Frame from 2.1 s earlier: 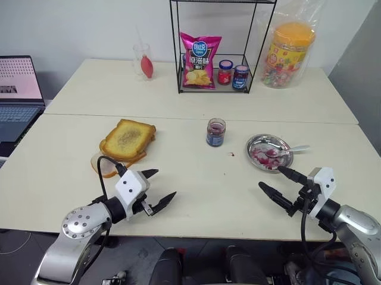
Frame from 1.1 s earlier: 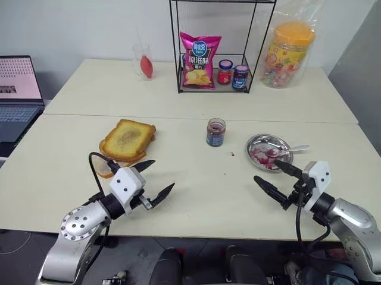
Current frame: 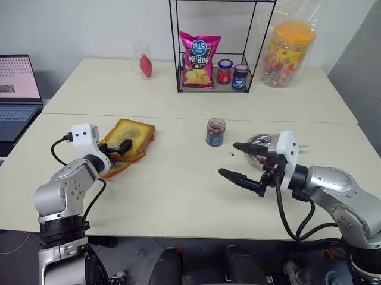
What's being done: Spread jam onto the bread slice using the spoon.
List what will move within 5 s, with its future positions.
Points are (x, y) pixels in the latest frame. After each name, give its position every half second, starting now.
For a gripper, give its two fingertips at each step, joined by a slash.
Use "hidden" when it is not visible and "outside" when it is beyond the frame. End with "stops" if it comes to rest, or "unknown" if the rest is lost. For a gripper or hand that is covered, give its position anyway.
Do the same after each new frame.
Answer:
toasted bread slice: (129, 140) (129, 139) (137, 137) (154, 140) (192, 165) (205, 176) stops
left gripper: (121, 151)/(131, 141) (121, 148)/(125, 140) (125, 143)/(127, 137) (139, 142)/(142, 137) (175, 164)/(178, 160) (189, 174)/(194, 172) (179, 167)/(189, 173) (167, 154)/(181, 169) (217, 151)/(223, 185) (227, 164)/(230, 199) (225, 165)/(228, 199)
right gripper: (219, 170)/(233, 144) (217, 170)/(229, 141) (217, 169)/(229, 140) (220, 169)/(233, 141) (234, 171)/(247, 144) (236, 182)/(247, 154) (238, 190)/(249, 161) (253, 175)/(269, 154) (304, 133)/(327, 134) (300, 141)/(301, 136) (295, 139)/(295, 134)

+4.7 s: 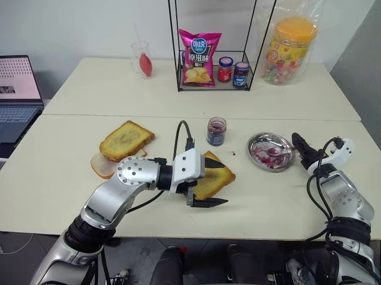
metal spoon: (286, 151) (286, 150) (291, 143) (245, 103) (227, 107) (217, 122) (219, 119) (220, 115) (221, 114) (222, 112) (223, 105)
left gripper: (225, 166)/(228, 201) (224, 164)/(228, 198) (220, 161)/(225, 194) (186, 142)/(201, 165) (176, 136)/(193, 157) (173, 134)/(191, 154) (177, 134)/(194, 154) (179, 133)/(196, 154) (179, 133)/(196, 153) (179, 132)/(196, 152) (175, 133)/(192, 154)
right gripper: (295, 138)/(295, 134) (295, 139)/(296, 135) (300, 131)/(301, 126) (246, 81)/(248, 77) (222, 88)/(224, 84) (209, 107)/(211, 104) (214, 104)/(216, 101) (219, 100)/(221, 97) (222, 98)/(224, 94) (226, 96)/(227, 92) (230, 85)/(232, 82)

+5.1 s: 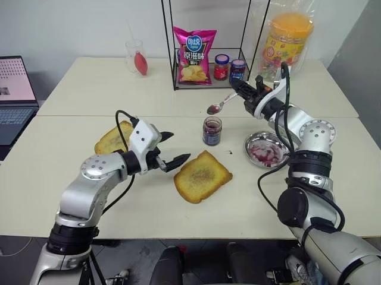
metal spoon: (223, 103) (206, 135) (203, 145) (201, 156) (201, 159) (197, 157) (198, 161) (206, 162) (216, 162) (226, 162) (271, 137)
left gripper: (174, 134)/(190, 154) (160, 173)/(171, 199) (162, 171)/(173, 198) (164, 169)/(175, 197) (158, 169)/(171, 196) (157, 167)/(167, 196) (161, 165)/(170, 194) (163, 166)/(172, 196) (165, 168)/(173, 197) (166, 169)/(174, 199) (186, 151)/(193, 183)
right gripper: (231, 82)/(233, 78) (207, 112)/(209, 109) (200, 124)/(202, 121) (193, 137)/(195, 134) (193, 139)/(195, 136) (189, 138)/(191, 135) (194, 142)/(196, 139) (204, 143)/(206, 140) (215, 143)/(216, 140) (225, 143)/(227, 140) (278, 119)/(280, 115)

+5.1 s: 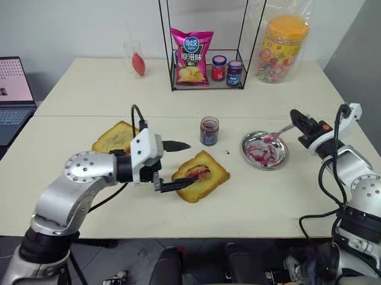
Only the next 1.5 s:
metal spoon: (282, 131) (280, 141) (276, 147) (276, 147)
left gripper: (191, 147)/(197, 179) (223, 146)/(230, 178) (226, 148)/(234, 179) (185, 142)/(195, 168)
right gripper: (291, 114)/(293, 110) (286, 128)/(288, 124) (289, 132)/(291, 126) (282, 128)/(299, 123)

